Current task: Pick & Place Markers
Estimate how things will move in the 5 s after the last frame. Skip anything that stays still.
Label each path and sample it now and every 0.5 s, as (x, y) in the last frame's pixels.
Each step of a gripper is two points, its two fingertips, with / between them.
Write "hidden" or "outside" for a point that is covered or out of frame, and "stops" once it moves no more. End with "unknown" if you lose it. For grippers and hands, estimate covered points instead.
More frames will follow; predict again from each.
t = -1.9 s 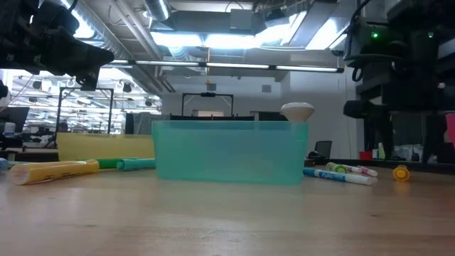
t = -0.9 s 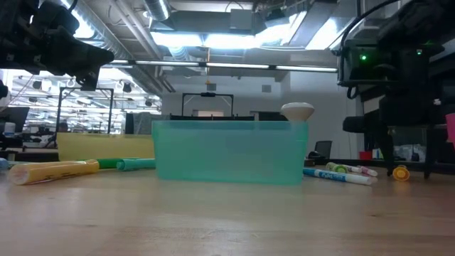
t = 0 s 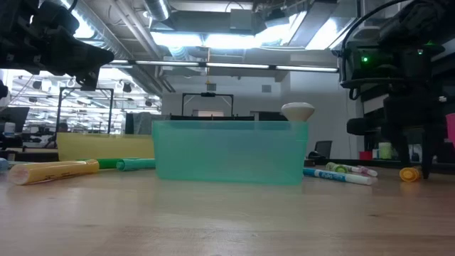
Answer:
orange highlighter: (412, 174) (402, 166) (373, 130) (360, 75) (434, 34) hidden hidden hidden hidden hidden hidden
robot's right gripper: (426, 180)/(415, 179) (423, 172)/(412, 172) (382, 135)/(372, 134) (370, 86)/(360, 86) (444, 53)/(428, 51) outside outside outside outside outside outside

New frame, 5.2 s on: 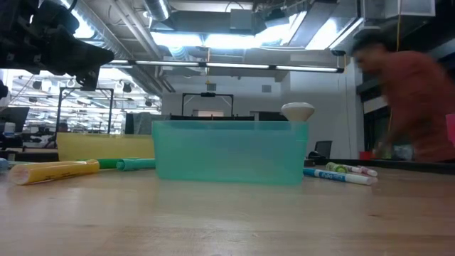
robot's right gripper: outside outside outside/(388, 7) (359, 67)/(326, 64) (341, 99)/(315, 93) (333, 122)/(310, 119) (338, 143)/(313, 142) (343, 160)/(318, 159) (353, 174)/(327, 172) (354, 175)/(328, 173) (352, 175)/(344, 174)

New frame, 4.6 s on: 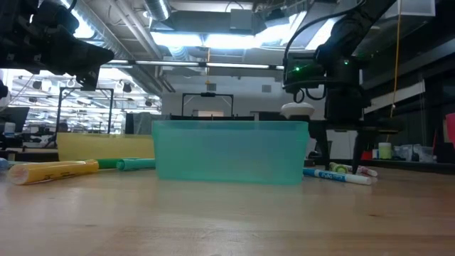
yellow-green highlighter: (338, 169) (342, 167) (346, 165) (354, 144) (375, 99) (426, 74) (446, 63) hidden hidden hidden hidden
robot's right gripper: (353, 175)/(330, 173) (352, 175)/(344, 175) (353, 175)/(345, 174) (350, 149)/(342, 148) (380, 108)/(370, 106) (423, 81)/(410, 78) outside outside outside outside outside

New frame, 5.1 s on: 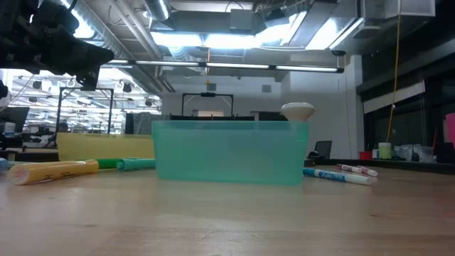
robot's right gripper: outside outside (454, 19)/(384, 32) (362, 66)/(336, 74) (349, 69)/(336, 81) (332, 72)/(334, 84) (327, 79)/(334, 90) (320, 89)/(332, 96) (325, 101)/(342, 107) (340, 121)/(360, 123) (336, 125)/(356, 126)

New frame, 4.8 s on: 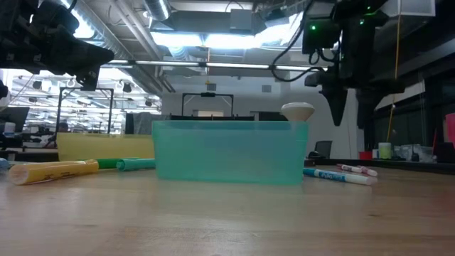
white marker with dark red cap: (349, 168) (349, 168) (349, 168) (349, 168) (349, 168) (349, 168) (349, 168) (349, 168) (349, 168) (343, 163) (314, 132)
white marker with pink cap: (367, 171) (367, 171) (367, 171) (367, 171) (367, 171) (367, 171) (367, 171) (370, 171) (382, 172) (403, 172) (421, 174)
robot's right gripper: (337, 124)/(358, 125) (335, 138)/(355, 137) (331, 153)/(351, 151) (337, 161)/(358, 160) (334, 169)/(356, 170) (335, 170)/(356, 171) (338, 171)/(359, 170) (341, 170)/(351, 170) (343, 170)/(346, 170) (327, 160)/(330, 160) (307, 130)/(309, 131)

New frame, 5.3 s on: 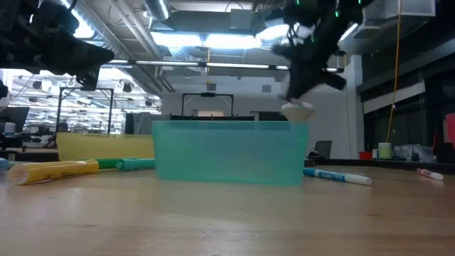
white marker with dark red cap: (290, 100) (269, 48) (268, 17) hidden hidden hidden hidden hidden hidden hidden hidden
white marker with pink cap: (430, 174) (449, 175) (454, 174) stops
robot's left gripper: (114, 58)/(113, 57) (114, 58)/(113, 57) (114, 57)/(113, 57) outside outside outside outside outside outside outside outside
robot's right gripper: (285, 96)/(288, 97) (262, 43)/(263, 45) (250, 3)/(252, 6) outside outside outside outside outside outside outside outside

